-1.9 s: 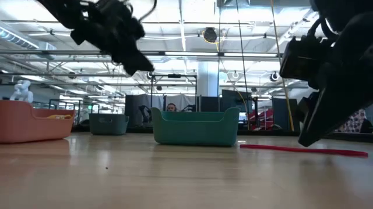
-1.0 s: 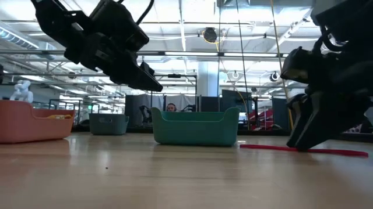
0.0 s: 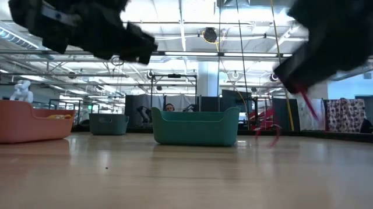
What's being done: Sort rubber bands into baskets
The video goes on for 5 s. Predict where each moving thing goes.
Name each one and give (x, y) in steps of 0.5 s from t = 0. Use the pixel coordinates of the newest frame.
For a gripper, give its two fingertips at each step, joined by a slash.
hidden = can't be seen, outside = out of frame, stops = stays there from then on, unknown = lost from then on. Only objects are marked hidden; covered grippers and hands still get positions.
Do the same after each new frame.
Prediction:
red rubber band: (284, 112) (268, 36) (268, 54) (259, 52) (224, 46) (189, 39) (158, 48) (133, 79) (114, 105) hidden hidden
robot's left gripper: (155, 50)/(145, 46) (198, 24)/(189, 19) (247, 37)/(241, 29) (256, 59)/(253, 53) (255, 57)/(254, 57) (228, 35)/(228, 35) (152, 38)/(152, 38) (116, 81)/(116, 81) (109, 103)/(109, 103) (106, 117)/(106, 118) (104, 115)/(107, 119)
robot's right gripper: (286, 86)/(286, 86) (259, 7)/(259, 7) (260, 31)/(260, 31) (256, 33)/(256, 33) (256, 34)/(256, 34) (248, 43)/(241, 48) (251, 46)/(241, 54) stops

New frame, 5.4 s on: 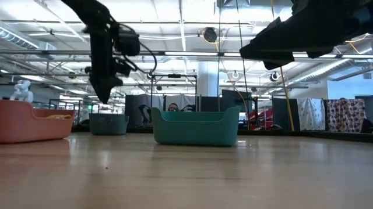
robot's left gripper: (102, 102)/(105, 106) (115, 67)/(118, 66) (126, 52)/(125, 46) (119, 34)/(116, 27) (101, 41)/(100, 35) (101, 51)/(100, 44) (104, 65)/(103, 59) (104, 70)/(103, 65) stops
robot's right gripper: (250, 49)/(240, 56) (218, 37)/(215, 45) (227, 20)/(225, 28) (262, 20)/(258, 27) (285, 56)/(285, 56) (297, 71)/(297, 71) (296, 79)/(296, 79) (295, 85)/(295, 85) stops

